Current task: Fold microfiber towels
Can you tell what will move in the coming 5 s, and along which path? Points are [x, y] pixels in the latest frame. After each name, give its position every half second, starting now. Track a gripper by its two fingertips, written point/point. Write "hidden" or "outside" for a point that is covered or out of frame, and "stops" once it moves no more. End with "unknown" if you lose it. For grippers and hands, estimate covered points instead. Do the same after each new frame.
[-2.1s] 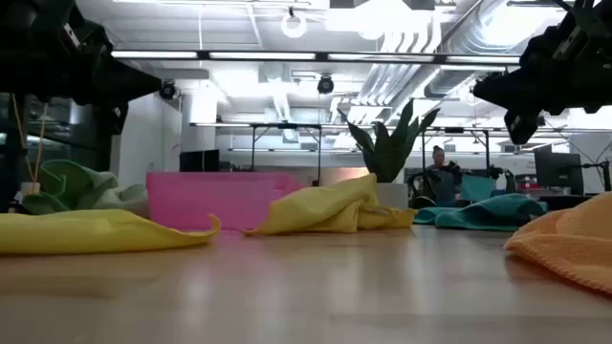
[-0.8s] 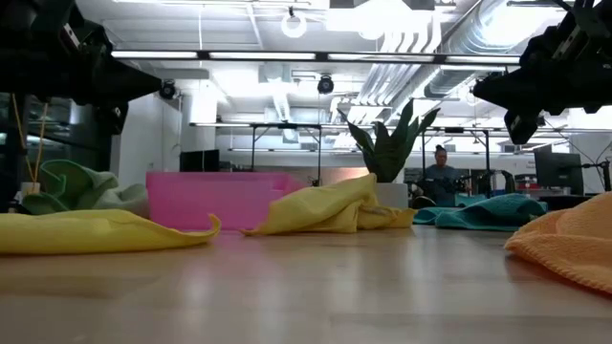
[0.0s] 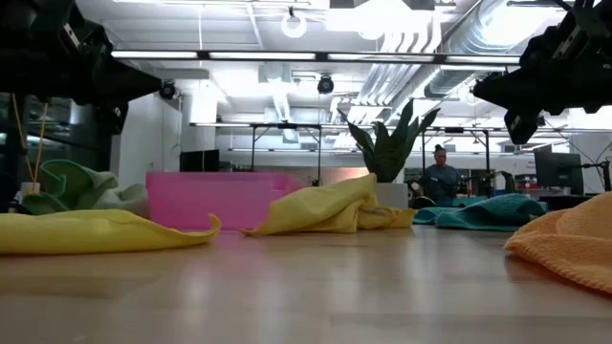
robot's right gripper: [475, 93]/[475, 93] [475, 93]/[475, 93] [475, 93]/[475, 93] [475, 93]/[475, 93] [475, 93]/[475, 93] [475, 93]/[475, 93] [475, 93]/[475, 93] [475, 93]/[475, 93] [475, 93]/[475, 93] [475, 93]/[475, 93] [473, 51]/[473, 51]

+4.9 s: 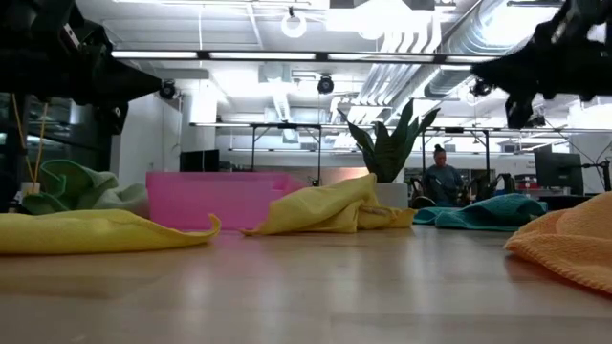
teal microfiber towel: [485, 213] [485, 213] [485, 213] [485, 213] [485, 211] [484, 207] [486, 205] [486, 200] [486, 198] [472, 189] [453, 177]
robot's left gripper: [166, 69]/[166, 69] [168, 46]/[168, 45] [186, 7]/[186, 6] [207, 45]/[208, 36] [208, 51]/[211, 37] [208, 51]/[211, 37] [209, 50]/[211, 37] [208, 50]/[211, 37] [208, 51]/[211, 37] [216, 37]/[217, 22] [272, 38]/[275, 26]
robot's right gripper: [471, 67]/[471, 67] outside [451, 66]/[452, 70] [502, 175]/[532, 183] [502, 202]/[537, 212] [466, 183]/[494, 198] [468, 175]/[495, 190] [463, 152]/[487, 169] [462, 148]/[481, 163] [449, 140]/[450, 140] [416, 91]/[416, 91]

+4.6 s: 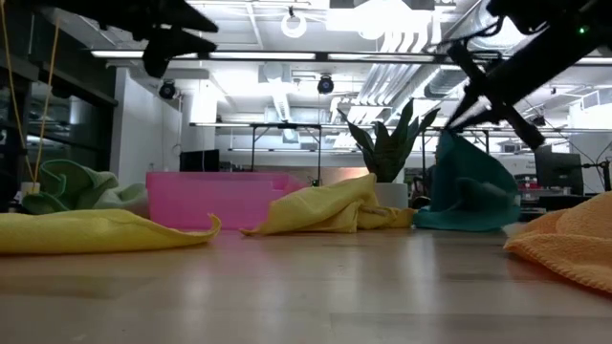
teal microfiber towel: [469, 187] [449, 174] [436, 166] [432, 165] [428, 163] [425, 161] [423, 158] stops
robot's left gripper: [223, 31]/[224, 15] [292, 40]/[297, 29] [386, 60]/[400, 60] [393, 73]/[412, 80] [378, 69]/[397, 79] [375, 42]/[392, 58] [369, 28]/[382, 49] [374, 8]/[386, 30] [391, 43]/[407, 59] [384, 47]/[400, 63] [378, 57]/[393, 72]
robot's right gripper: [439, 130]/[440, 130] [411, 87]/[411, 87] [397, 77]/[397, 77] [397, 75]/[397, 75] [397, 72]/[397, 72] [398, 69]/[398, 69] [397, 68]/[397, 68] [398, 67]/[398, 67] stops

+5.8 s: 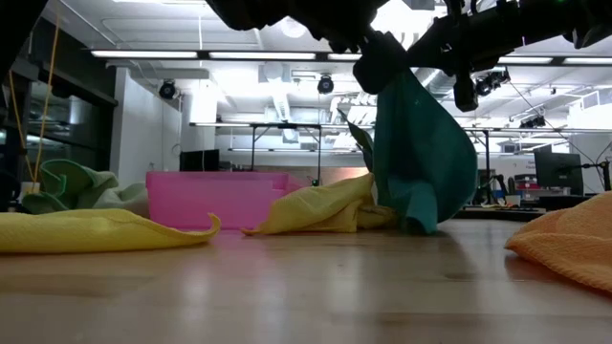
teal microfiber towel: [423, 155] [422, 154] [422, 154] [422, 156] [423, 171] [419, 177] [415, 182] [413, 183] [418, 184] [422, 187] [420, 189]
robot's left gripper: [382, 28]/[396, 48] [388, 34]/[399, 47] [392, 43]/[394, 45] [394, 42]/[394, 42] [398, 61]/[398, 61] [388, 71]/[388, 71] [384, 79]/[384, 79] [383, 84]/[383, 84] [374, 90]/[374, 90] stops
robot's right gripper: [399, 63]/[399, 63] [399, 60]/[399, 60] [399, 61]/[399, 61] [401, 51]/[401, 51] [422, 34]/[425, 54] [467, 90]/[477, 106] [480, 159]/[490, 169] [454, 199]/[455, 200] [457, 192]/[457, 192] [488, 164]/[488, 164] [524, 164]/[526, 166]

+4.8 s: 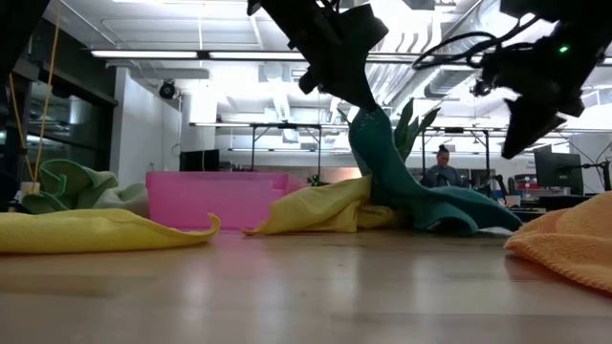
teal microfiber towel: [420, 189] [420, 189] [420, 189] [421, 188] [427, 167] [441, 117] [442, 96] [453, 110] [468, 130] [456, 123] [440, 110]
robot's left gripper: [374, 94]/[374, 94] [374, 94]/[374, 94] [374, 94]/[374, 94] [374, 95]/[374, 95] [352, 84]/[352, 84] [347, 21]/[347, 21] [344, 6]/[344, 6] outside [350, 20]/[350, 20] [293, 23]/[293, 23] outside
robot's right gripper: [508, 157]/[508, 157] [529, 197]/[533, 206] [510, 232]/[517, 227] [503, 232]/[510, 229] [509, 165]/[509, 165] [515, 26]/[515, 26] outside [551, 17]/[551, 17] outside outside outside

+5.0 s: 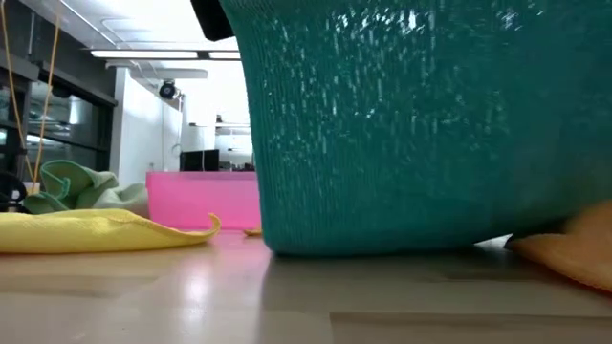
teal microfiber towel: [440, 110] [430, 182] [447, 205] [448, 201] [449, 196] [450, 196] [450, 207] [447, 236] stops
robot's left gripper: outside [246, 89]/[246, 89] [310, 131]/[310, 131] [306, 137]/[306, 137] [293, 138]/[293, 138] [295, 134]/[295, 134] [293, 134]/[298, 132] [272, 124]/[285, 121] [334, 108]/[347, 90] [346, 168]/[347, 168] [291, 232]/[291, 232]
robot's right gripper: outside outside outside outside outside outside [610, 129]/outside [603, 121]/outside outside outside outside

